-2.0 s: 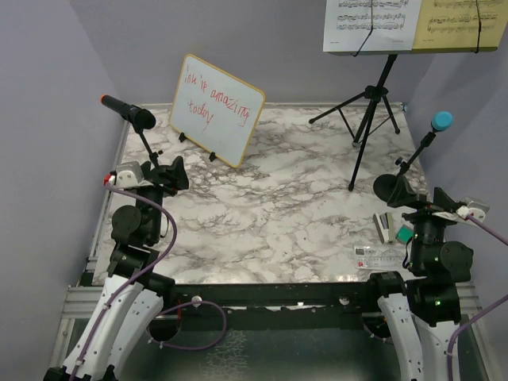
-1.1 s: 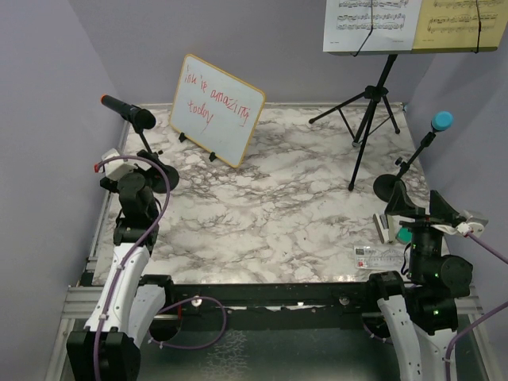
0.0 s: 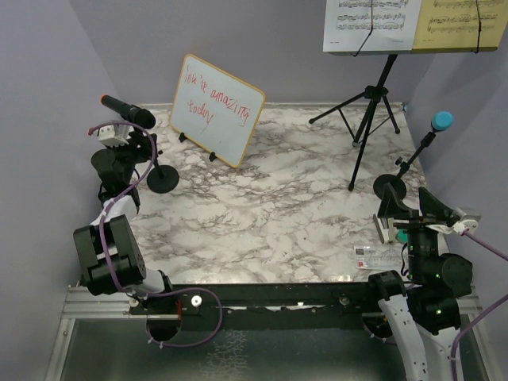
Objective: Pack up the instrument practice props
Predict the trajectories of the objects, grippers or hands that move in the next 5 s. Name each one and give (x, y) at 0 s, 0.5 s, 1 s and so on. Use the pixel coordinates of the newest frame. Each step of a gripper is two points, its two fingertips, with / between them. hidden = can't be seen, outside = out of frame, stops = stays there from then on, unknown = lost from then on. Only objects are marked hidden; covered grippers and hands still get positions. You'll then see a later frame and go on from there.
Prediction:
black microphone on round-base stand: (146, 144) (152, 147) (184, 153) (221, 162) (249, 176) (251, 179) (254, 181) stops
robot's left gripper: (138, 137)/(154, 134) (150, 134)/(152, 134) (186, 140)/(189, 141) (232, 151)/(234, 153) (256, 166)/(259, 167) (257, 167)/(260, 168) (263, 172)/(267, 175) (255, 171)/(270, 183) (252, 174)/(265, 187) (261, 183)/(264, 186) (261, 182)/(264, 184)
robot's right gripper: (388, 183)/(421, 185) (386, 183)/(418, 185) (379, 186)/(411, 184) (343, 192)/(368, 181) (309, 191)/(320, 182) (279, 197)/(287, 198) (275, 192)/(284, 199) (274, 192)/(281, 202) (264, 190)/(270, 200) (262, 194)/(265, 201) (263, 194)/(264, 199)

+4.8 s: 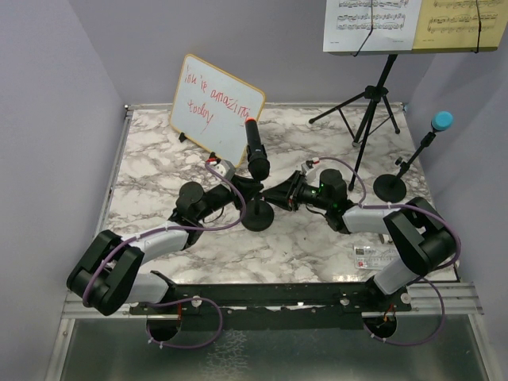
robot's right gripper: (262, 194)/(264, 199) (261, 194)/(262, 197) (261, 195)/(263, 194) (262, 197)/(264, 191) (263, 198)/(264, 190) (261, 196)/(262, 188) (261, 193)/(261, 189) (261, 193)/(260, 190) (259, 206)/(260, 190) (264, 207)/(265, 190) (263, 199)/(264, 190)

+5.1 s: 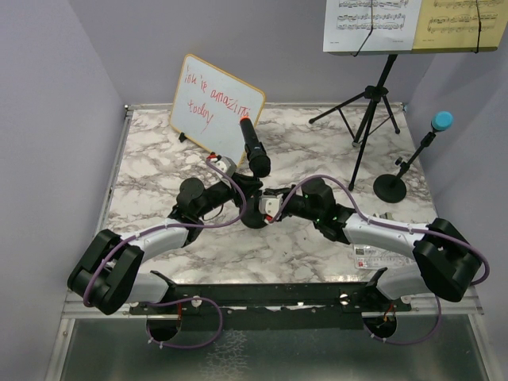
robot's right gripper: (263, 193)/(264, 192) (265, 192)/(265, 190) (263, 190)/(263, 190) (264, 198)/(267, 187) (267, 200)/(280, 179) (266, 188)/(278, 184) (263, 190)/(268, 193) stops

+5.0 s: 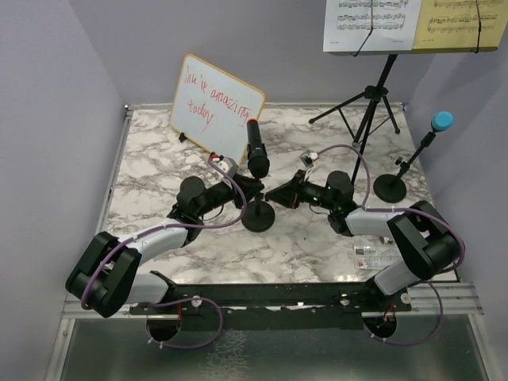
robot's right gripper: (266, 194)/(267, 193) (265, 198)/(265, 194) (262, 197)/(262, 194) (263, 193)/(263, 192) (267, 200)/(269, 189) (267, 210)/(279, 188) (269, 191)/(286, 186) (266, 188)/(274, 194) (265, 191)/(267, 195) stops

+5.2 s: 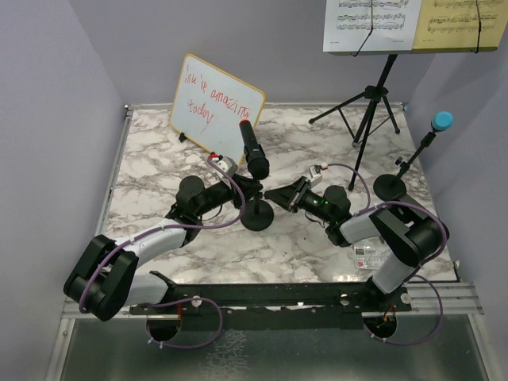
robot's right gripper: (265, 193)/(265, 195) (261, 193)/(262, 193) (263, 195)/(264, 192) (263, 193)/(264, 190) (263, 190)/(263, 188) (266, 197)/(269, 182) (268, 206)/(278, 187) (265, 191)/(278, 187) (267, 190)/(271, 194) (264, 190)/(265, 192) (264, 192)/(265, 193)

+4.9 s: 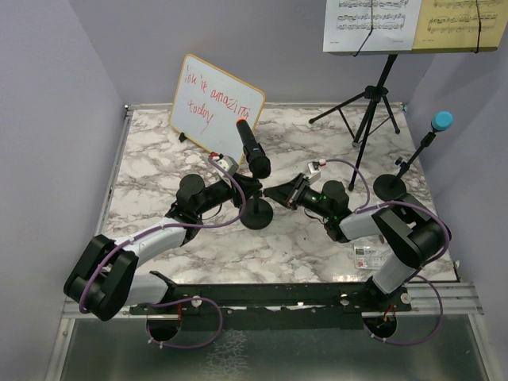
black microphone on round-base stand: (255, 180) (256, 181) (254, 180) (254, 180) (256, 181) (256, 181) (257, 183) (259, 184) (258, 191) (260, 195) (262, 198)
robot's left gripper: (260, 182)/(263, 185) (261, 183)/(263, 186) (260, 182)/(262, 185) (259, 181)/(262, 183) (261, 183)/(263, 186) (261, 183)/(264, 186) (262, 185)/(264, 188) (262, 186)/(264, 189) (254, 180)/(264, 191) (248, 183)/(260, 196) (246, 182)/(259, 195)
robot's right gripper: (264, 191)/(264, 192) (264, 194)/(265, 192) (263, 193)/(263, 189) (265, 187)/(265, 183) (276, 188)/(282, 176) (262, 186)/(272, 174) (248, 173)/(257, 162) (256, 168)/(257, 167) (255, 180)/(257, 178) (257, 187)/(260, 184) (257, 193)/(262, 187)

